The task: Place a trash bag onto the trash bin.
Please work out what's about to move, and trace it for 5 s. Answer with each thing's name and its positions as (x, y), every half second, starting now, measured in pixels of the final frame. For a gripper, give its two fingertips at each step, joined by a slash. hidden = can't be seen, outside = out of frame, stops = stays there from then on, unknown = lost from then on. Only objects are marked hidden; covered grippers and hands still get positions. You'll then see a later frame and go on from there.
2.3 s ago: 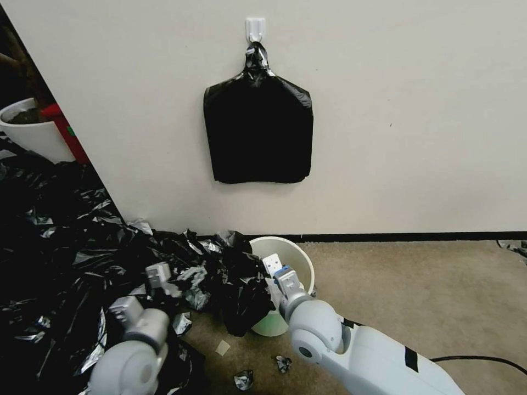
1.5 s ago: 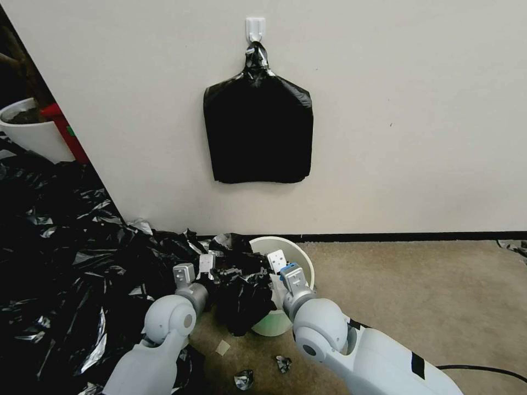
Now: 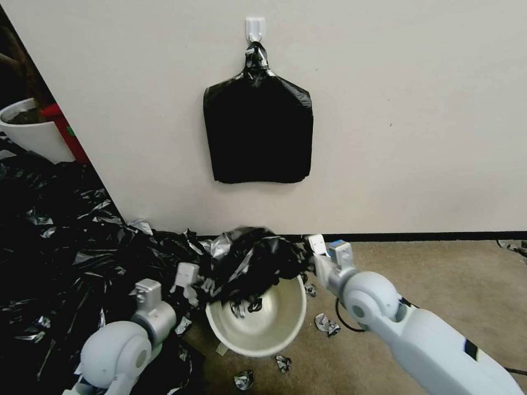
black trash bag: (251, 266) (236, 253) (230, 244) (227, 237) (227, 236) (228, 237) (232, 245) (240, 256) (243, 243) (242, 246) (244, 249)
white and green trash bin: (256, 307) (231, 268) (226, 259) (224, 248) (224, 245) (225, 244) (230, 245) (240, 247) (243, 243) (242, 243) (244, 248)
robot's left gripper: (221, 273)/(223, 273) (198, 236)/(200, 236) (190, 230)/(192, 230) (188, 216)/(189, 216) (187, 216)/(188, 216) (186, 216)/(188, 217) (188, 214)/(190, 215) (200, 221)/(202, 221) (204, 219)/(205, 219) (203, 214)/(205, 214) (208, 219)/(210, 219)
robot's right gripper: (290, 247)/(290, 247) (277, 297)/(276, 297) (275, 291)/(257, 305) (287, 232)/(256, 255) (286, 239)/(260, 253) (262, 256)/(252, 265) (243, 285)/(243, 285) (225, 333)/(225, 333) (264, 278)/(264, 278) (270, 304)/(269, 323) (272, 254)/(269, 283)

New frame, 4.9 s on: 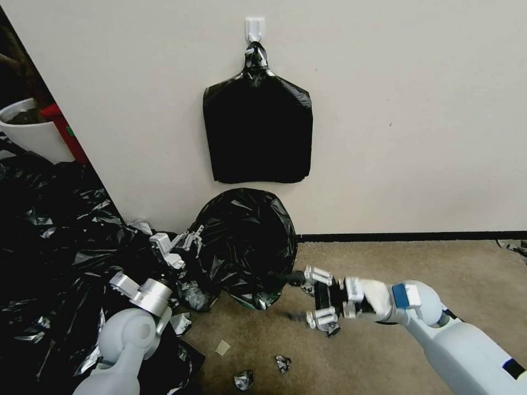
black trash bag: (243, 248) (250, 255) (257, 263) (264, 264) (268, 267) (274, 268) (274, 270) (273, 272) (268, 276) (268, 285) (272, 288)
white and green trash bin: (243, 246) (250, 254) (257, 264) (264, 264) (268, 269) (274, 269) (274, 271) (273, 274) (268, 277) (266, 284) (271, 287)
robot's left gripper: (205, 217)/(207, 217) (214, 227)/(216, 227) (218, 231)/(220, 232) (223, 231)/(225, 232) (229, 233)/(231, 234) (232, 233)/(234, 234) (235, 235)/(237, 235) (232, 234)/(234, 234) (221, 242)/(223, 242) (232, 261)/(233, 260) (229, 273)/(237, 270)
robot's right gripper: (278, 276)/(279, 312) (239, 231)/(236, 232) (255, 251)/(254, 251) (272, 241)/(272, 241) (258, 254)/(258, 254) (258, 257)/(258, 257) (265, 252)/(265, 252) (265, 250)/(264, 250) (258, 241)/(240, 250) (282, 221)/(244, 238) (281, 223)/(243, 240)

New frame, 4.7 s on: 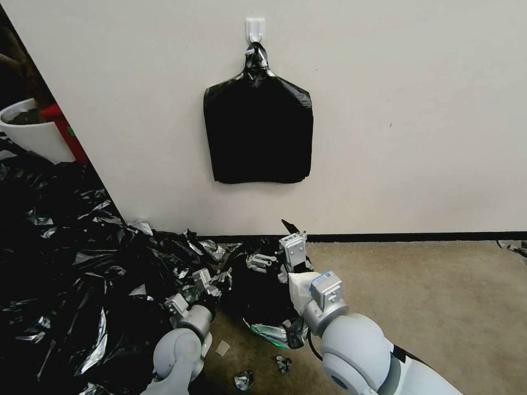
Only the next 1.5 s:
robot's left gripper: (233, 266)/(235, 266) (221, 270)/(235, 266) (105, 229)/(149, 226) (96, 227)/(143, 224)
robot's right gripper: (282, 222)/(244, 239) (283, 220)/(245, 236) (341, 203)/(301, 208) (356, 211)/(316, 214)

